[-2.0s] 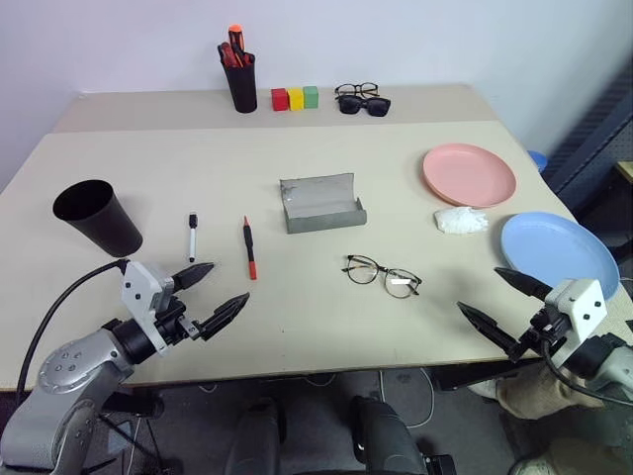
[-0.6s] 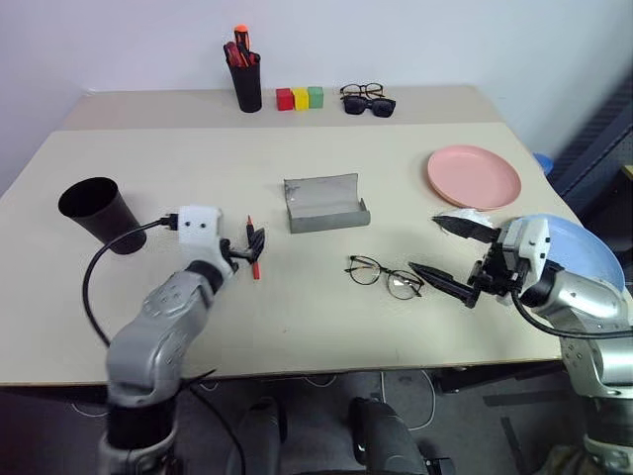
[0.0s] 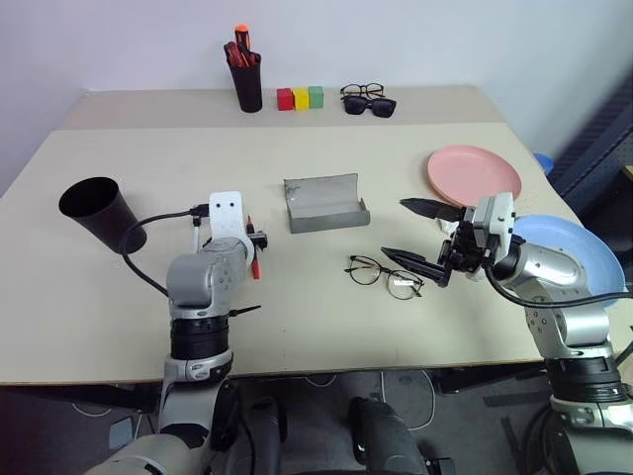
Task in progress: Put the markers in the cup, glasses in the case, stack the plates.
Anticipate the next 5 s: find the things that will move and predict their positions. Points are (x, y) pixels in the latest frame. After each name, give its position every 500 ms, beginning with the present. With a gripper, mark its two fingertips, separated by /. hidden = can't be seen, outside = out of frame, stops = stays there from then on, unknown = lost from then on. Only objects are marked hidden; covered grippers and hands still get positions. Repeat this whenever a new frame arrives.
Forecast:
red and black marker: (250, 247) hidden (93, 84) (57, 110) (60, 149) (72, 193) (78, 210) (81, 209) (81, 209) hidden hidden
white marker with black cap: (195, 237) (195, 237) (195, 237) (195, 237) (194, 237) (192, 237) (192, 237) hidden (139, 105) (62, 142) (60, 155)
left gripper: (228, 238)/(261, 237) (241, 243)/(248, 243) (111, 100)/(121, 100) (48, 97)/(59, 97) (78, 141)/(99, 140) (133, 192)/(172, 191) (169, 231)/(198, 231) (178, 177)/(186, 177) (133, 101)/(143, 100) (53, 132)/(64, 129) (47, 142)/(59, 140)
right gripper: (381, 247)/(399, 201) (380, 247)/(400, 201) (369, 241)/(387, 195) (358, 236)/(376, 190) (359, 236)/(377, 191) (363, 235)/(383, 190) (369, 234)/(390, 191) (364, 224)/(388, 182) (348, 221)/(370, 175) (331, 242)/(344, 191) (331, 243)/(344, 191)

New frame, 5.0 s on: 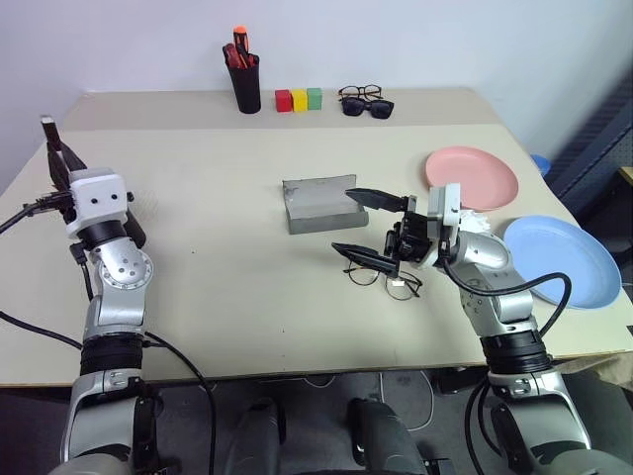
red and black marker: hidden (83, 205) (83, 204) (97, 197) (92, 197) (91, 197) (89, 199) stops
white marker with black cap: (60, 155) (81, 205) (84, 212) (98, 210) (94, 211) (94, 211) (91, 212) stops
gray glasses case: (323, 205) (323, 205) (323, 204) (337, 202) (335, 202) (338, 214) (331, 227) (325, 240) stops
blue plate: (562, 260) (562, 260) (563, 260) (577, 268) (575, 265) (574, 265) (569, 262) (565, 260) stops
crumpled white tissue: (463, 223) (463, 223) (463, 221) (476, 225) (474, 223) (473, 223) (469, 222) (466, 221) stops
left gripper: (47, 142)/(59, 140) (36, 150)/(97, 144) (191, 172)/(223, 188) (308, 193)/(319, 221) (325, 214)/(332, 234) (329, 228)/(332, 235) (328, 227)/(333, 242) (327, 225)/(333, 250) (305, 237)/(310, 267) (290, 251)/(297, 281) (276, 265)/(284, 295)
right gripper: (331, 243)/(344, 191) (336, 238)/(352, 189) (365, 242)/(389, 198) (386, 241)/(418, 201) (395, 244)/(430, 205) (395, 246)/(429, 208) (396, 267)/(424, 228) (396, 287)/(418, 247) (390, 293)/(405, 255) (386, 295)/(397, 260) (382, 297)/(389, 264)

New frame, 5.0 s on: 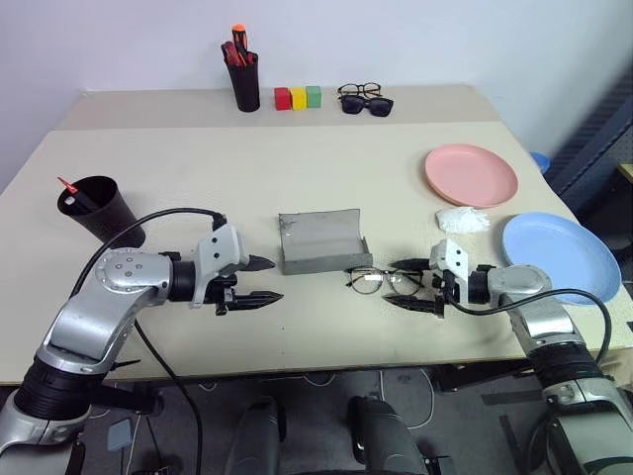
red and black marker: (86, 201) (91, 200) (78, 206) (77, 207) (75, 208) (81, 204) (86, 201) stops
white marker with black cap: (89, 215) (93, 214) (81, 220) (80, 221) (78, 222) (84, 218) (89, 215) stops
gray glasses case: (323, 242) (323, 239) (318, 239) (318, 239) (318, 239) (320, 240) (326, 241) (340, 260) (344, 267) stops
thin-framed eyeglasses: (385, 280) (389, 274) (359, 212) (333, 229) (322, 245) (326, 245) (331, 245) hidden hidden hidden hidden
left gripper: (276, 265)/(284, 295) (273, 266)/(283, 296) (265, 276)/(275, 306) (257, 265)/(270, 294) (248, 248)/(265, 275) (248, 197)/(251, 200) (289, 212)/(293, 217) (309, 254)/(311, 259) (369, 233)/(370, 237) (384, 234)/(391, 278) (389, 227)/(398, 271)
right gripper: (382, 297)/(389, 264) (391, 283)/(389, 274) (364, 224)/(364, 214) (341, 238)/(345, 215) (334, 251)/(344, 210) (432, 299)/(449, 256) (441, 297)/(469, 255) (440, 295)/(468, 254) (480, 261)/(522, 239) (477, 265)/(516, 247) (496, 257)/(509, 250)

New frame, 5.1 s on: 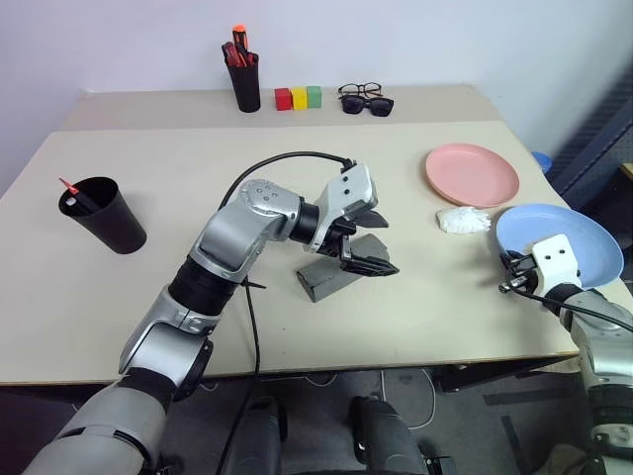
red and black marker: (86, 201) (75, 209) stops
white marker with black cap: (89, 215) (78, 223) stops
blue plate: (560, 246) (525, 172) (477, 171) (467, 167) stops
crumpled white tissue: (464, 221) (457, 218) (457, 218) (456, 209) (453, 187) (445, 153) (419, 192) (411, 202) (426, 178) (454, 137) (466, 166)
left gripper: (390, 226)/(400, 270) (366, 212)/(384, 252) (345, 208)/(367, 244) (340, 210)/(363, 244) (335, 206)/(359, 239) (328, 194)/(355, 226) (294, 167)/(332, 193) (277, 160)/(317, 183) (275, 162)/(314, 185) (271, 164)/(311, 186) (263, 165)/(303, 186)
right gripper: (500, 255)/(507, 250) (472, 185)/(478, 180) (436, 189)/(448, 180) (434, 188)/(454, 174) (437, 182)/(450, 175) (436, 153)/(452, 146) (435, 162)/(462, 147) (421, 189)/(446, 177) (427, 186)/(445, 178) (456, 152)/(466, 145) (476, 146)/(496, 132)

